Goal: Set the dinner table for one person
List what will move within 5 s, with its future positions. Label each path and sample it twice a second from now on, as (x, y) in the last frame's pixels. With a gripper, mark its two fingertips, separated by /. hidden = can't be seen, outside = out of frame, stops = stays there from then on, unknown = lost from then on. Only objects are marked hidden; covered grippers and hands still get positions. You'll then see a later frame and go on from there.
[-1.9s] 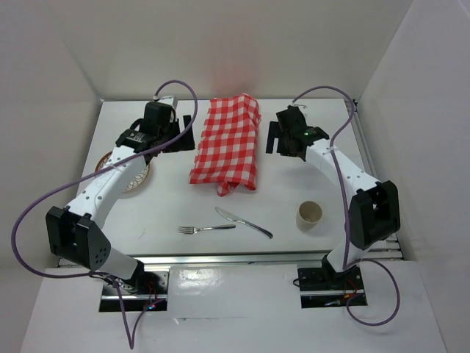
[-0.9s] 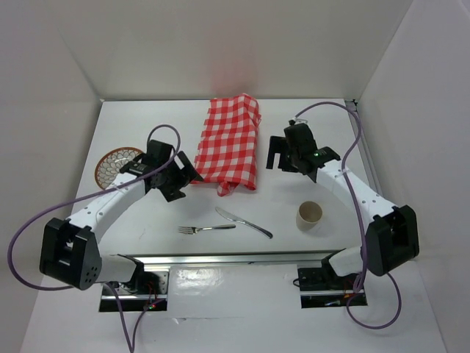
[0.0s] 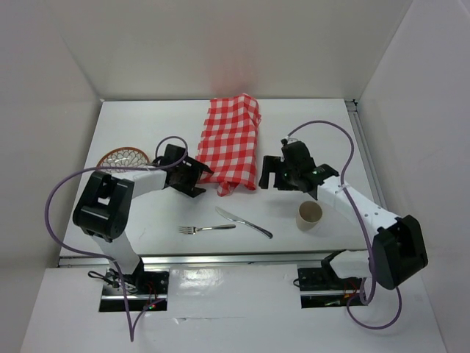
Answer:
red checkered cloth: (228, 144) (231, 138) (231, 134) (231, 131) (230, 129) (226, 123) (250, 114) (226, 149) (214, 161) stops
robot's left gripper: (204, 189)/(211, 172) (205, 152)/(205, 152) (202, 148)/(202, 148) (200, 148)/(200, 148) (198, 145)/(198, 145) (192, 139)/(192, 139) (175, 102)/(175, 102) (172, 178)/(172, 178) (171, 157)/(171, 157) (171, 163)/(171, 163) (171, 164)/(171, 164)
robot's right gripper: (260, 184)/(282, 185) (221, 201)/(242, 198) (208, 196)/(225, 196) (199, 181)/(211, 183) (209, 182)/(228, 186) (243, 174)/(243, 174) (307, 112)/(307, 112) (297, 157)/(315, 165) (284, 148)/(302, 155) (236, 202)/(260, 195) (233, 220)/(257, 211)

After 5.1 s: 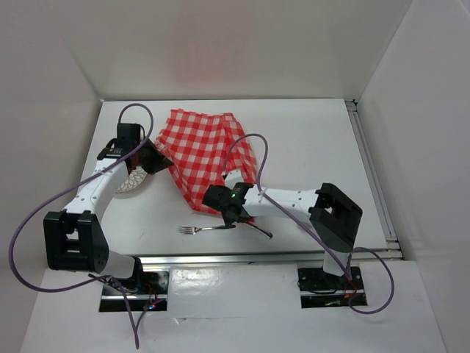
red checkered cloth: (212, 163) (211, 162) (221, 133) (233, 125) (230, 146) (232, 128) (232, 142) (230, 154) (230, 154) (230, 155) (229, 159)
robot's left gripper: (171, 164)/(171, 164) (171, 164)/(171, 164) (173, 94)/(173, 94) (168, 123)/(168, 123) (171, 148)/(171, 148) (169, 89)/(169, 89) (170, 167)/(175, 162) (162, 144)/(164, 143) (178, 176)/(178, 176) (178, 186)/(178, 186) (171, 193)/(171, 193)
robot's right gripper: (237, 216)/(259, 209) (256, 202)/(256, 202) (299, 108)/(299, 108) (304, 147)/(304, 147) (301, 157)/(301, 157) (306, 85)/(306, 85) (287, 170)/(298, 179) (295, 137)/(299, 139) (279, 170)/(279, 170) (279, 183)/(279, 183) (281, 188)/(281, 188)

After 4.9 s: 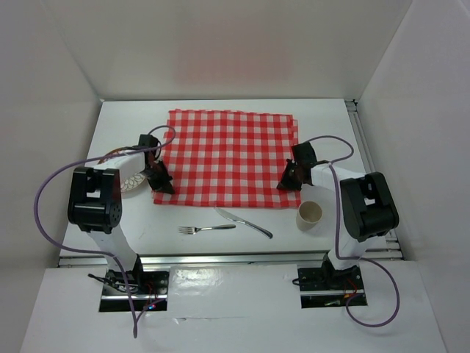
patterned plate with brown rim: (123, 170) (123, 170) (123, 170) (123, 170) (123, 169) (133, 161) (169, 123) (226, 142) (236, 154) stops
robot's left gripper: (172, 192)/(172, 192) (168, 189)/(168, 189) (119, 174)/(135, 159) (113, 201)/(121, 181) (122, 195)/(125, 186) (127, 179)/(127, 178) (152, 141)/(152, 140) (213, 159)/(214, 159) (219, 163)/(220, 162) (210, 166)/(227, 156) (202, 144)/(221, 135)
robot's right gripper: (279, 187)/(279, 187) (278, 185)/(286, 188) (257, 154)/(276, 158) (257, 164)/(276, 168) (258, 164)/(276, 167) (258, 165)/(276, 169) (260, 164)/(279, 168) (277, 163)/(298, 168) (289, 173)/(310, 180) (304, 190)/(322, 203) (296, 201)/(310, 209)

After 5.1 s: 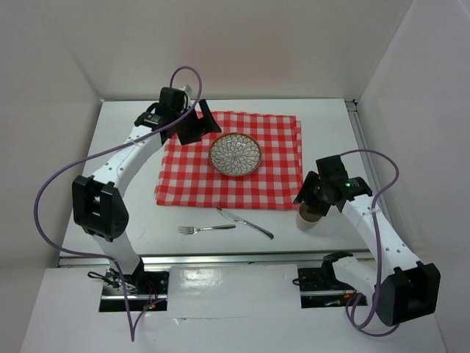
beige cup: (309, 215) (307, 198) (303, 142) (293, 123) (288, 128) (285, 123) stops
robot's left gripper: (201, 139)/(220, 131) (199, 141)/(218, 133) (196, 144)/(215, 136) (186, 161)/(206, 152) (185, 166)/(205, 158) (185, 168)/(204, 160) (185, 168)/(204, 160) (178, 175)/(197, 168) (183, 218)/(198, 211) (201, 231)/(214, 219) (202, 234)/(214, 222)
robot's right gripper: (295, 202)/(308, 210) (299, 205)/(299, 205) (296, 140)/(297, 140) (285, 121)/(285, 121) (280, 126)/(280, 126) (276, 122)/(279, 122) (269, 108)/(282, 110) (265, 118)/(280, 117) (251, 214)/(262, 210) (252, 207)/(265, 204) (256, 207)/(269, 204)

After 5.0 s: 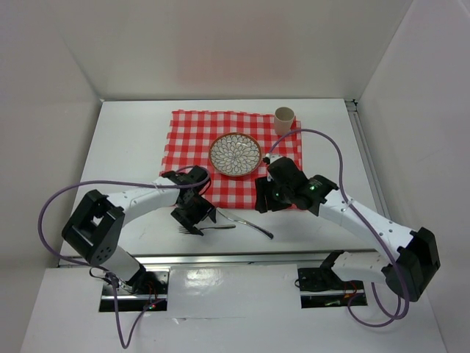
silver fork: (206, 229) (206, 229) (208, 229) (203, 224) (199, 173) (196, 161) (194, 164) (190, 163) stops
robot's left gripper: (202, 234)/(214, 222) (205, 234)/(214, 221) (212, 231)/(213, 230) (204, 233)/(205, 232) (193, 164)/(195, 164) (193, 161)/(195, 161) (194, 165)/(195, 165) (183, 156)/(194, 156) (184, 144)/(197, 144) stops
robot's right gripper: (256, 207)/(270, 204) (255, 210)/(269, 207) (255, 212)/(268, 208) (254, 213)/(267, 208) (252, 211)/(265, 207) (255, 209)/(268, 207) (254, 214)/(268, 211) (247, 227)/(263, 221) (248, 229)/(262, 223) (245, 226)/(248, 224) (238, 234)/(241, 231)

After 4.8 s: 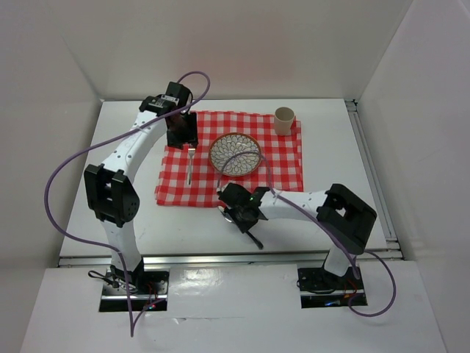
silver table knife: (241, 227) (238, 231) (239, 230) (242, 231) (243, 230) (243, 229) (243, 229) (243, 229) (242, 229) (237, 219) (252, 188)
robot's right gripper: (241, 230)/(244, 227) (238, 234)/(240, 231) (240, 233)/(242, 231) (245, 234)/(247, 231) (245, 227)/(245, 227) (245, 224)/(249, 219) (240, 238)/(249, 228) (241, 235)/(248, 229) (243, 232)/(246, 229) (239, 224)/(241, 221) (246, 195)/(249, 193)

